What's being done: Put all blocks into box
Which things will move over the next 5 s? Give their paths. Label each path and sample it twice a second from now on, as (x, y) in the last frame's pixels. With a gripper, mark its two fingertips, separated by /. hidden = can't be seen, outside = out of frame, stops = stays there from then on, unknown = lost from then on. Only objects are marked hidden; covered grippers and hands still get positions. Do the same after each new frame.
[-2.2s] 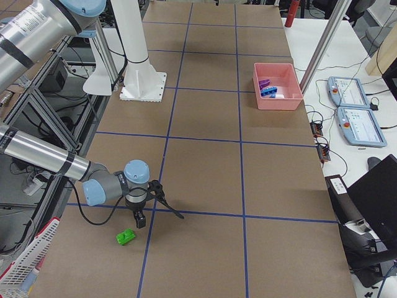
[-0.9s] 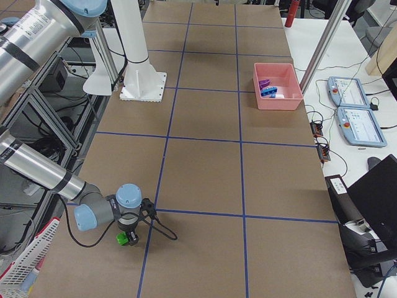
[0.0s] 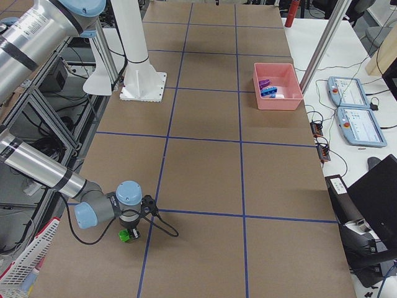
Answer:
green block: (128, 235) (154, 209) (181, 183) (207, 153) (232, 122) (253, 98) (265, 86) (277, 76) (275, 83) (273, 91) (273, 93)
robot's right gripper: (129, 228)/(132, 235) (145, 214)/(148, 220) (177, 181)/(181, 187) (215, 150)/(218, 156) (239, 118)/(242, 124) (255, 90)/(257, 96) (268, 75)/(269, 80) (276, 74)/(278, 78) (278, 79)/(280, 83) (275, 80)/(278, 84) (274, 75)/(279, 84)

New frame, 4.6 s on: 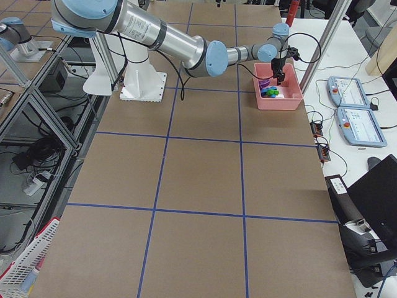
robot's left gripper: (224, 1)/(218, 6) (223, 1)/(218, 6) outside/(217, 5) outside outside stops
robot's right gripper: (275, 79)/(278, 84) (274, 74)/(279, 83) (272, 61)/(276, 70) (265, 75)/(271, 84) (244, 105)/(250, 117) (220, 140)/(227, 156) (194, 172)/(200, 191) (185, 180)/(188, 200) (187, 177)/(190, 198) (188, 174)/(191, 194) (189, 173)/(192, 193)

